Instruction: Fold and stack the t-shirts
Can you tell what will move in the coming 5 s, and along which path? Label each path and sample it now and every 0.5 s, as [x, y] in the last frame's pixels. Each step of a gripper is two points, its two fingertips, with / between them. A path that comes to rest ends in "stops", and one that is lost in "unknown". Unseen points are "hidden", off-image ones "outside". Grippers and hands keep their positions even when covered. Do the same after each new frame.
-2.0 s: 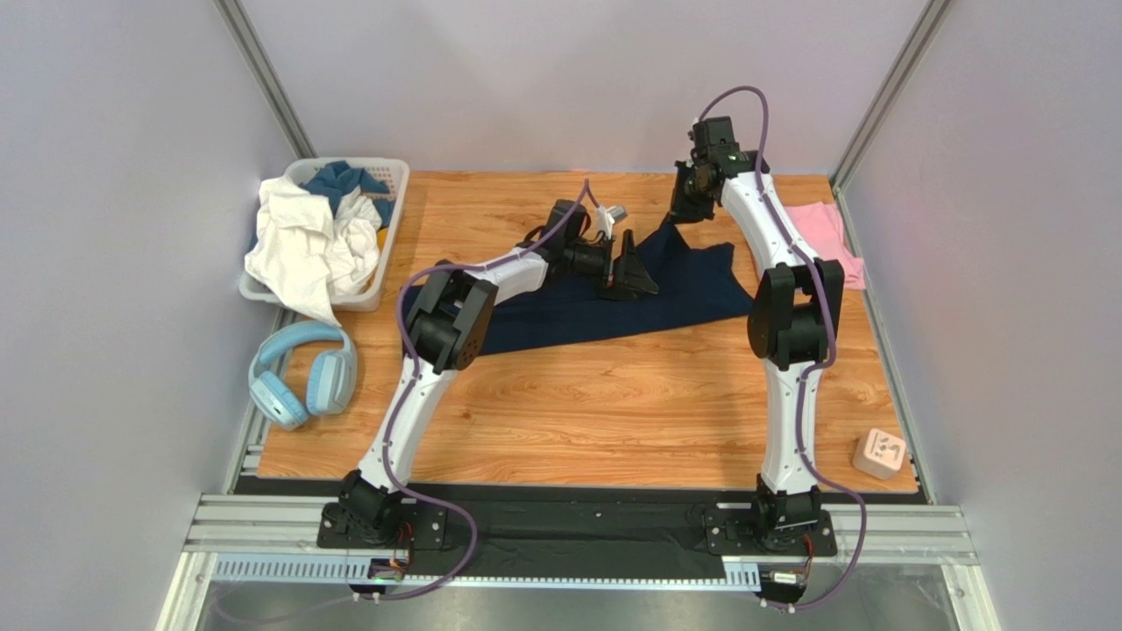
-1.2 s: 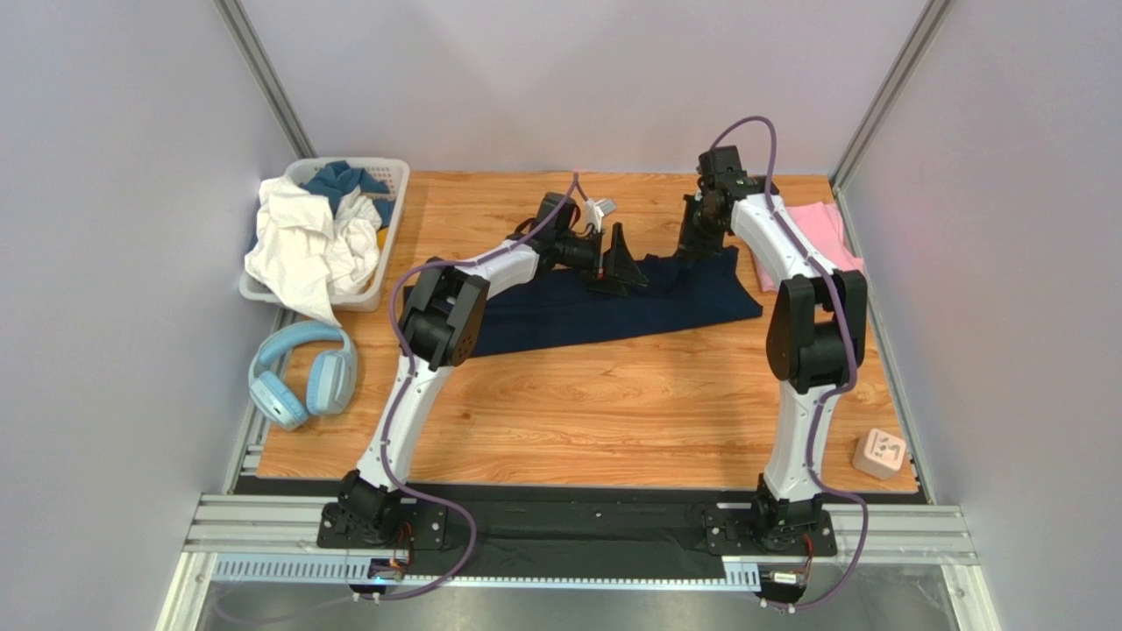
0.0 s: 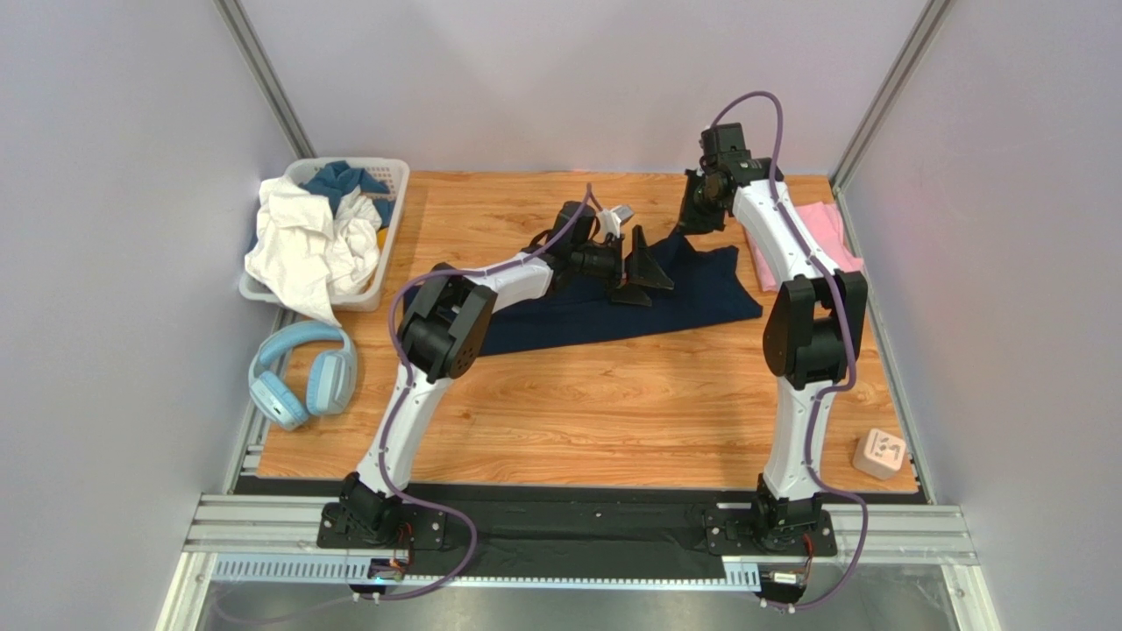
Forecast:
robot's left gripper: [653, 302]/[674, 286] [652, 303]/[675, 291] [654, 295]/[678, 283] [648, 291]/[672, 281] [633, 282]/[656, 271] [618, 271]/[640, 258] [572, 200]/[590, 189] [553, 285]/[574, 275] [521, 307]/[544, 300] [510, 326]/[536, 321] [497, 331]/[524, 328]
robot's right gripper: [682, 232]/[682, 232] [680, 239]/[680, 239] [681, 232]/[681, 232] [686, 256]/[686, 256] [673, 307]/[673, 307] [672, 301]/[700, 306] [673, 272]/[692, 279] [695, 299]/[715, 310] [705, 279]/[719, 291] [698, 281]/[707, 292] [699, 285]/[704, 292]

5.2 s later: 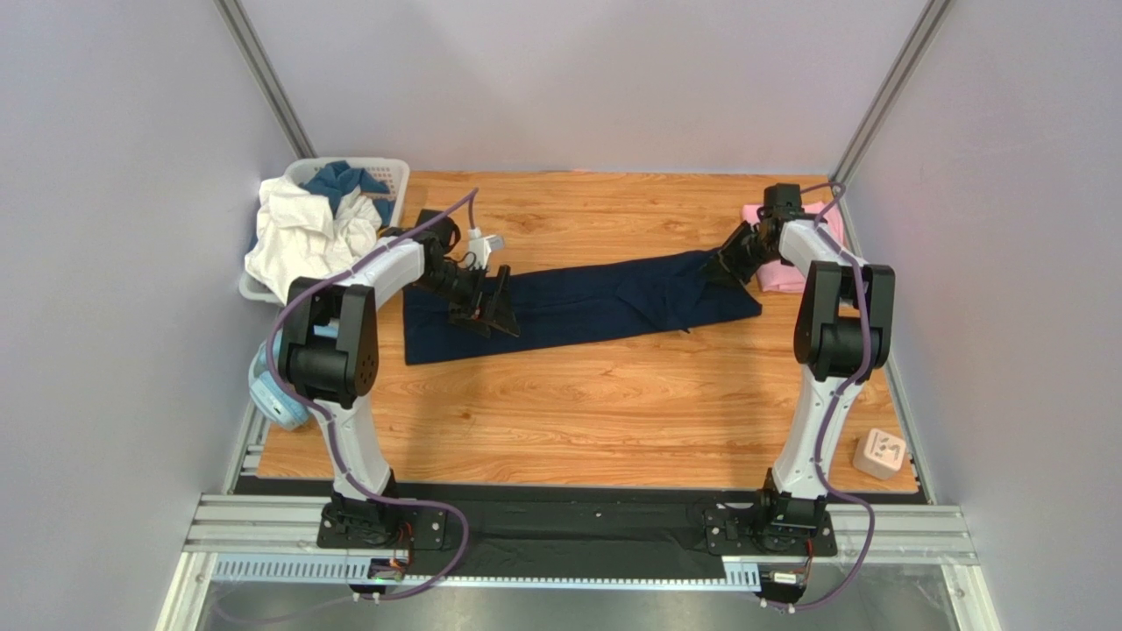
robot's left gripper: [490, 333]/[518, 332] [478, 334]/[506, 332] [475, 335]/[503, 333] [474, 335]/[502, 333] [474, 335]/[503, 332] [475, 335]/[503, 332] [475, 335]/[503, 332] [475, 335]/[503, 332] [474, 336]/[502, 333] [469, 336]/[497, 332] [457, 329]/[486, 325]
robot's right gripper: [701, 272]/[706, 279] [708, 262]/[711, 266] [720, 245]/[725, 252] [719, 252]/[728, 265] [701, 269]/[710, 282] [697, 277]/[706, 290] [690, 270]/[697, 283] [683, 267]/[688, 278] [685, 249]/[690, 259] [696, 251]/[701, 261] [653, 235]/[661, 245]

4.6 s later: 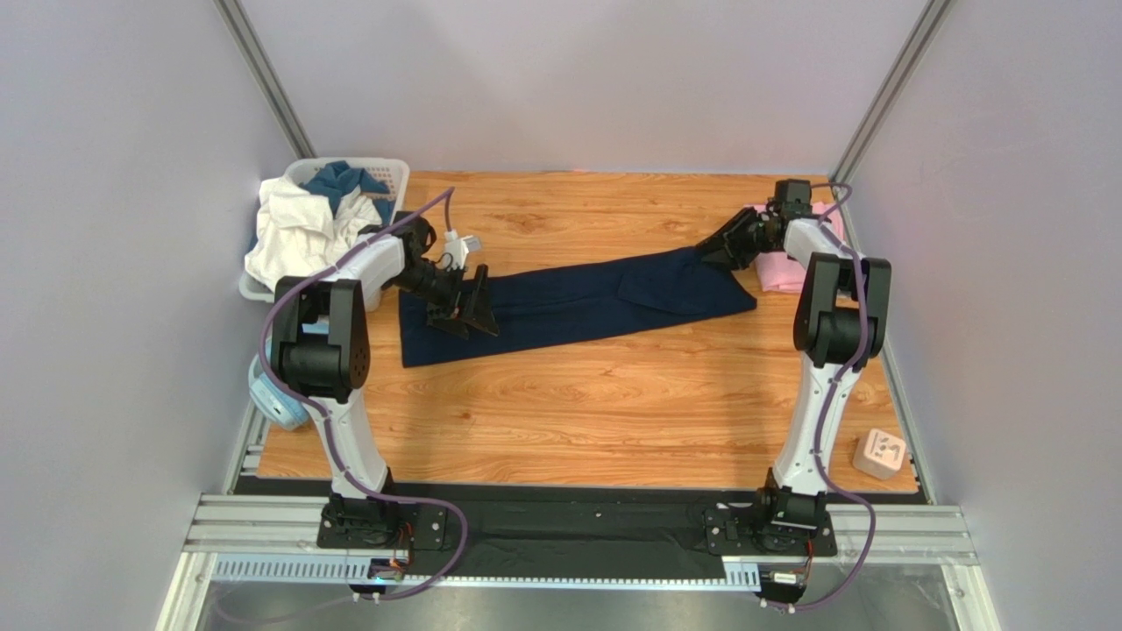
robot's left gripper: [469, 336]/[497, 332] [450, 317]/[479, 313] [443, 300]/[472, 300] [431, 326]/[462, 340] [423, 301]/[455, 320] [415, 331]/[444, 354] [426, 360]/[452, 386] [469, 396]/[487, 423] [507, 410]/[521, 432] [457, 281]/[486, 304] [448, 329]/[478, 342]
robot's right gripper: [696, 246]/[703, 257] [644, 257]/[652, 267] [639, 278]/[647, 289] [654, 270]/[665, 281] [679, 286]/[690, 297] [687, 284]/[699, 294] [700, 262]/[712, 273] [679, 232]/[690, 248] [665, 182]/[675, 215] [664, 163]/[688, 194] [528, 341]/[567, 353]

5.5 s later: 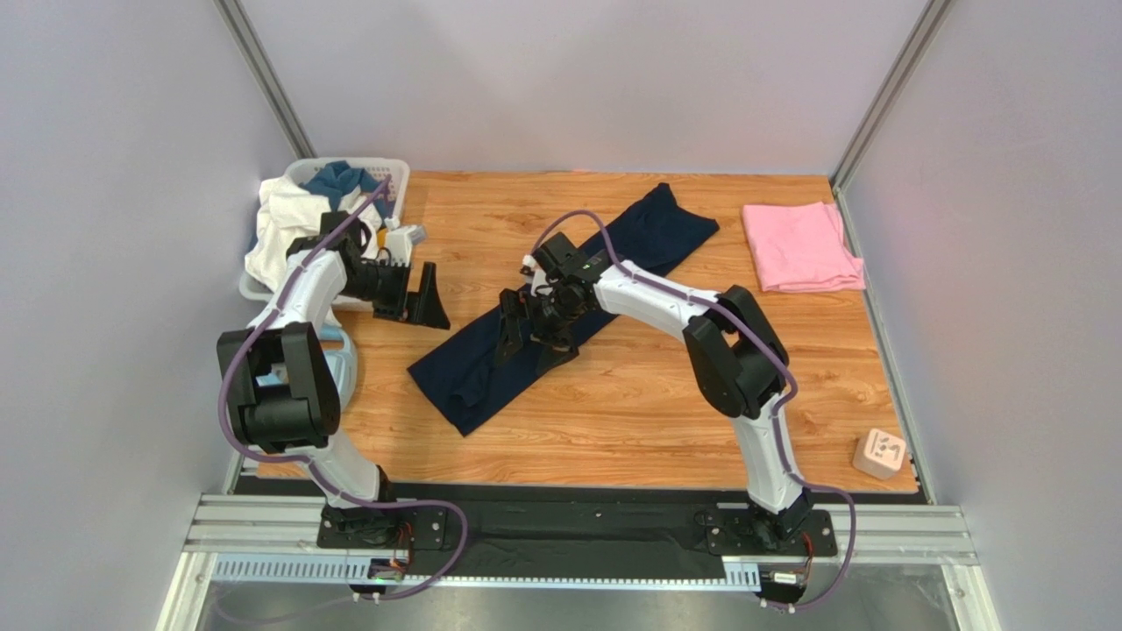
navy blue t-shirt: [563, 310] [559, 307] [576, 327] [604, 338] [605, 338] [605, 338] [593, 334] [580, 334] stops
robot's left gripper: [420, 322]/[450, 326] [424, 324]/[452, 327] [421, 314]/[447, 318] [421, 310]/[446, 316] [452, 310]/[474, 323] [467, 324]/[487, 342] [462, 325]/[484, 343] [463, 319]/[484, 338] [454, 316]/[479, 328] stops
robot's right gripper: [497, 363]/[537, 371] [475, 354]/[511, 364] [517, 381]/[555, 392] [577, 405]/[622, 415] [617, 243]/[657, 265] [644, 220]/[670, 249] [621, 206]/[638, 237] [609, 208]/[625, 239] [592, 248]/[621, 272] [540, 343]/[579, 354] [545, 348]/[585, 358]

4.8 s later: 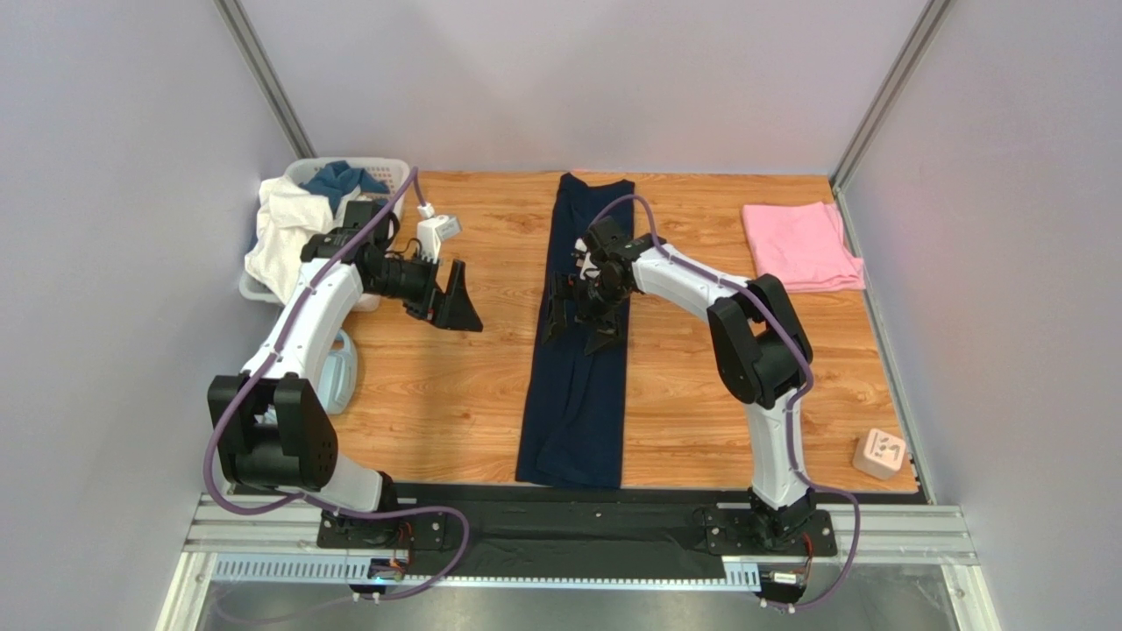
navy blue t-shirt: [580, 335] [580, 335] [579, 335] [576, 338] [575, 338] [575, 338] [567, 340] [564, 340] [565, 337] [567, 328] [575, 303]
robot's left gripper: [456, 315]/[482, 327] [452, 318]/[478, 329] [447, 321]/[474, 334] [445, 320]/[473, 334] [441, 324]/[469, 341] [438, 333]/[467, 351] [436, 336]/[465, 353] [440, 335]/[468, 352] [459, 340]/[483, 361] stops
robot's right gripper: [545, 343]/[585, 352] [536, 347]/[575, 358] [522, 352]/[557, 368] [525, 348]/[560, 361] [538, 408]/[573, 425] [512, 420]/[546, 434] [497, 435]/[530, 446] [549, 317]/[578, 339] [550, 270]/[576, 295] [555, 248]/[575, 277] [576, 215]/[586, 246]

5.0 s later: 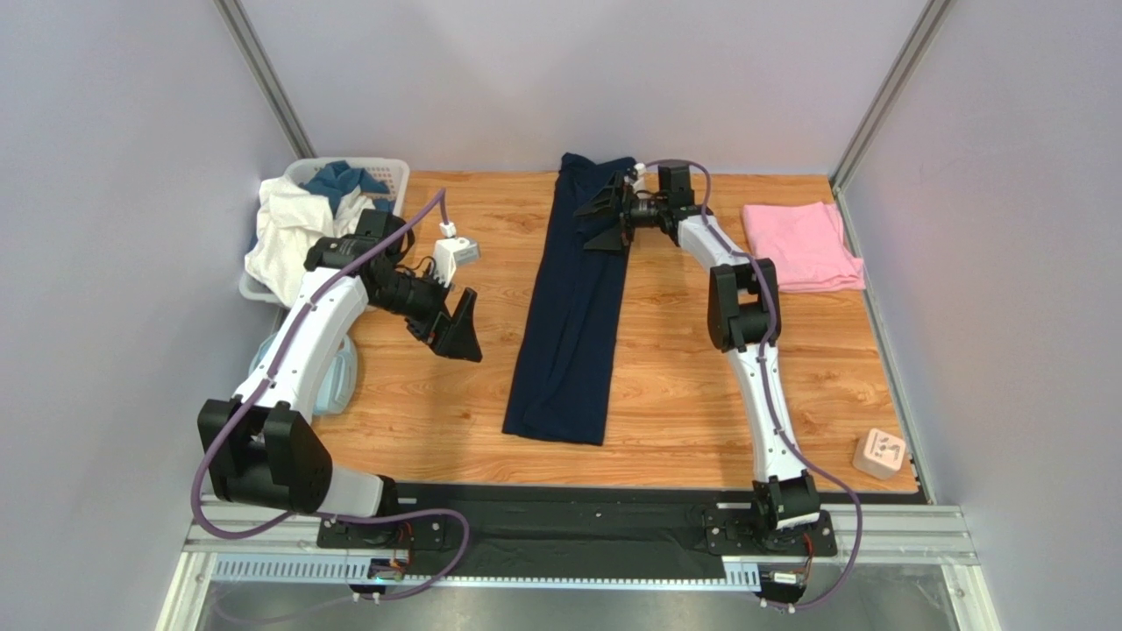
robot's left gripper: [458, 336]/[481, 358] [451, 329]/[475, 357] [475, 375]/[495, 401] [490, 389]/[513, 408] [498, 404]/[524, 414] [508, 418]/[533, 426] [509, 421]/[535, 427] [513, 427]/[539, 433] stops
robot's right gripper: [576, 216]/[585, 246] [569, 216]/[595, 238] [605, 426]/[646, 445] [579, 415]/[612, 435] [560, 421]/[590, 443] [575, 436]/[602, 457] [570, 430]/[594, 450] [588, 428]/[610, 447] [588, 430]/[606, 445] [591, 433]/[604, 444] [594, 438]/[600, 443]

